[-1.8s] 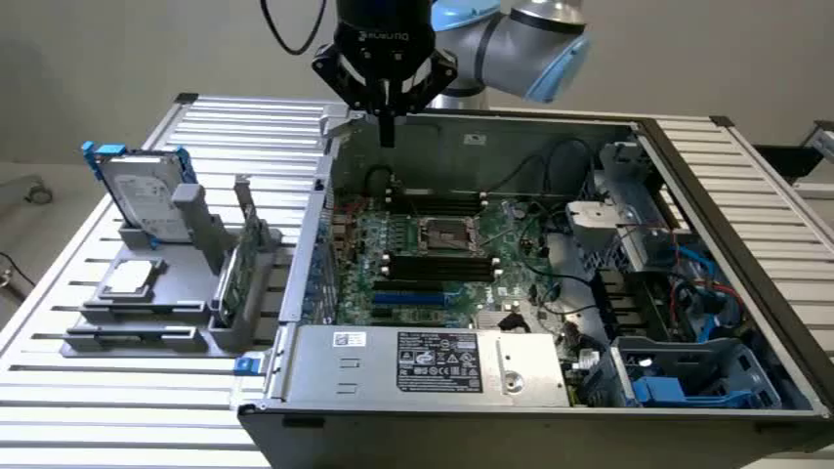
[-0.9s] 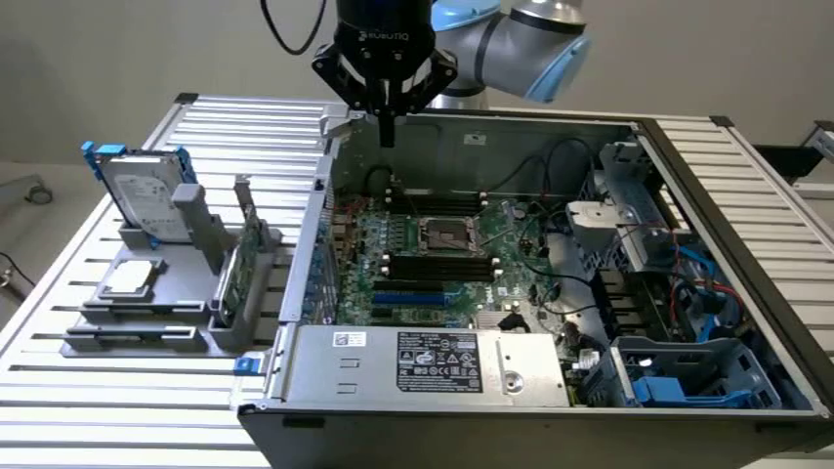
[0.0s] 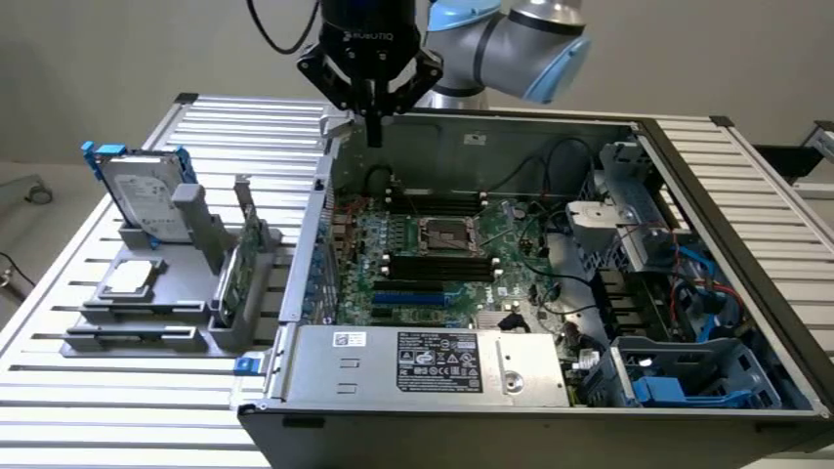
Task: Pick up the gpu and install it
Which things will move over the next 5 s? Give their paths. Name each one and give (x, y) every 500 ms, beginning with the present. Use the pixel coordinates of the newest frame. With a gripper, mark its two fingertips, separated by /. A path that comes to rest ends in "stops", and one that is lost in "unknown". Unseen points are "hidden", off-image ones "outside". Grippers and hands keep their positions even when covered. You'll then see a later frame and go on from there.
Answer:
gripper: (376, 141)/(376, 141) (354, 143)/(354, 143) (334, 145)/(333, 145) (314, 148)/(313, 148) (293, 151)/(292, 151) (272, 154)/(271, 154) (251, 157)/(250, 157) (230, 160)/(230, 160) (215, 163)/(214, 163) stops

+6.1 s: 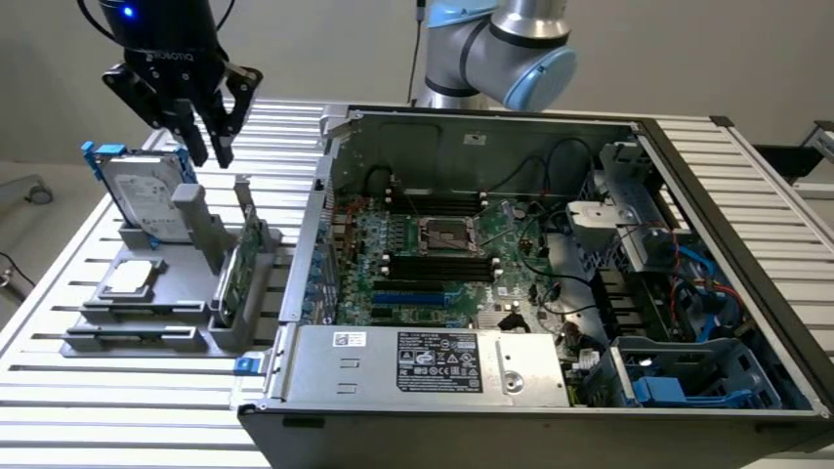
gripper: (223, 163)/(207, 162) (228, 166)/(202, 165) (229, 177)/(203, 176) (230, 186)/(204, 185) (231, 195)/(206, 195) (233, 204)/(207, 204) (234, 213)/(209, 213) (235, 221)/(210, 221) (237, 228)/(212, 229) (238, 235)/(213, 235) (238, 241)/(213, 241)

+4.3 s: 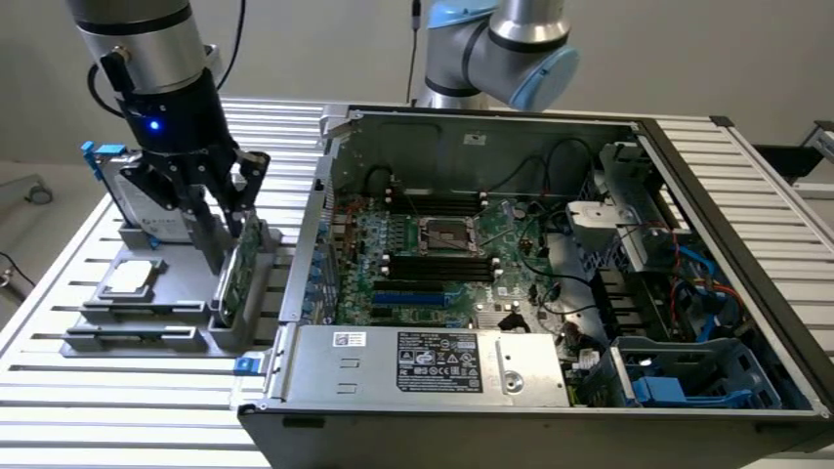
gripper: (237, 232)/(213, 233) (238, 238)/(213, 239) (237, 244)/(213, 244) (237, 249)/(213, 250) (240, 252)/(216, 254) (243, 257)/(219, 259) stops

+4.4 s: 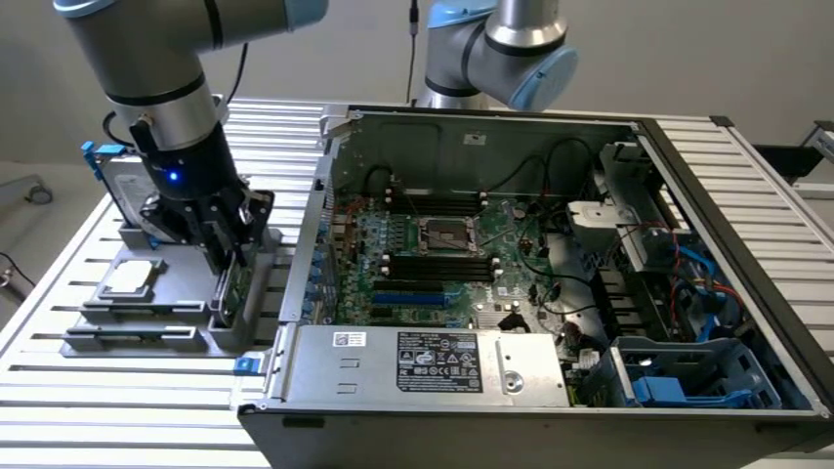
green graphics card: (236, 270) (236, 270) (236, 270) (236, 270) (236, 270) (236, 270) (236, 270) (234, 267) (230, 258) (225, 246) (220, 232)
gripper: (245, 261)/(223, 262) (246, 261)/(223, 262) (245, 262)/(224, 263) (242, 262)/(228, 263) (242, 262)/(228, 263) (242, 262)/(228, 263) (242, 262)/(228, 263) (241, 257)/(226, 258) (237, 246)/(222, 247) (232, 233)/(216, 234) (226, 219)/(210, 220)

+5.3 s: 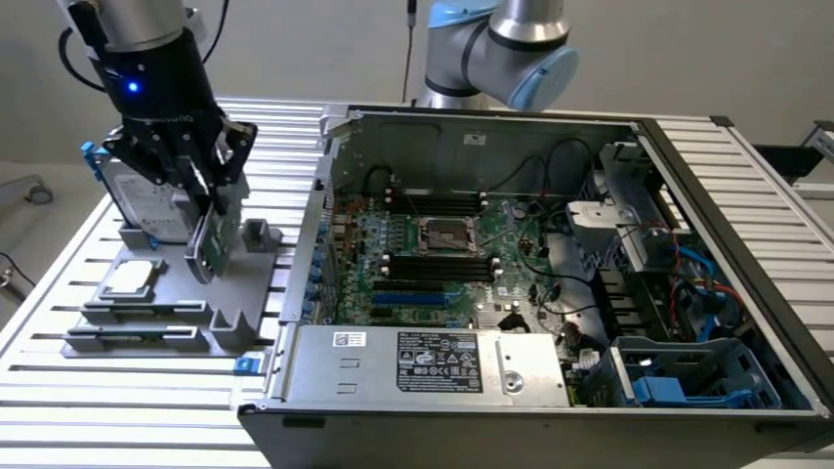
green graphics card: (216, 224) (215, 209) (220, 196) (237, 184) (254, 173) (270, 161) (291, 158) (315, 158) (331, 162) (346, 168) (360, 175)
gripper: (222, 210)/(206, 210) (218, 194)/(201, 195) (226, 179)/(209, 180) (243, 168)/(225, 168) (260, 154)/(241, 154) (277, 136)/(258, 135) (300, 131)/(281, 131) (325, 132)/(306, 132) (349, 137)/(330, 137) (357, 145)/(339, 144) (364, 153)/(346, 152)

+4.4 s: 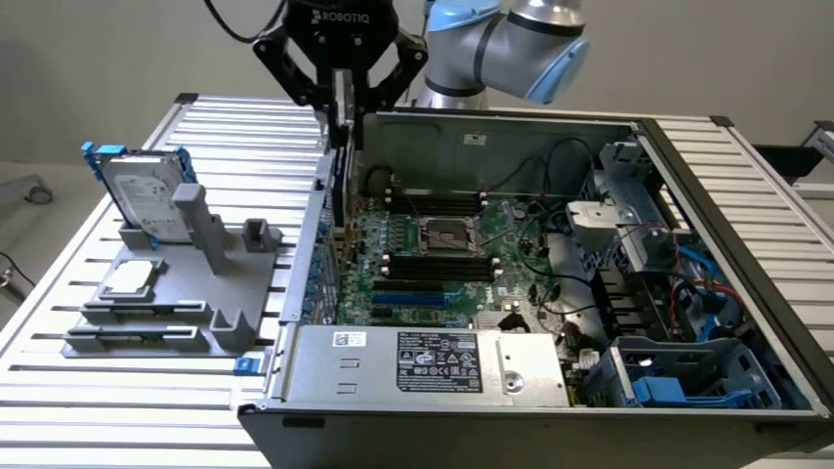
green graphics card: (343, 167) (357, 174) (372, 181) (387, 188) (411, 195) (434, 202) (449, 207) (460, 211) stops
gripper: (356, 143)/(338, 143) (362, 152)/(344, 151) (375, 160)/(358, 159) (398, 168)/(380, 167) (420, 175)/(403, 174) (442, 182)/(426, 181) (463, 189)/(447, 188) (470, 191)/(454, 190) stops

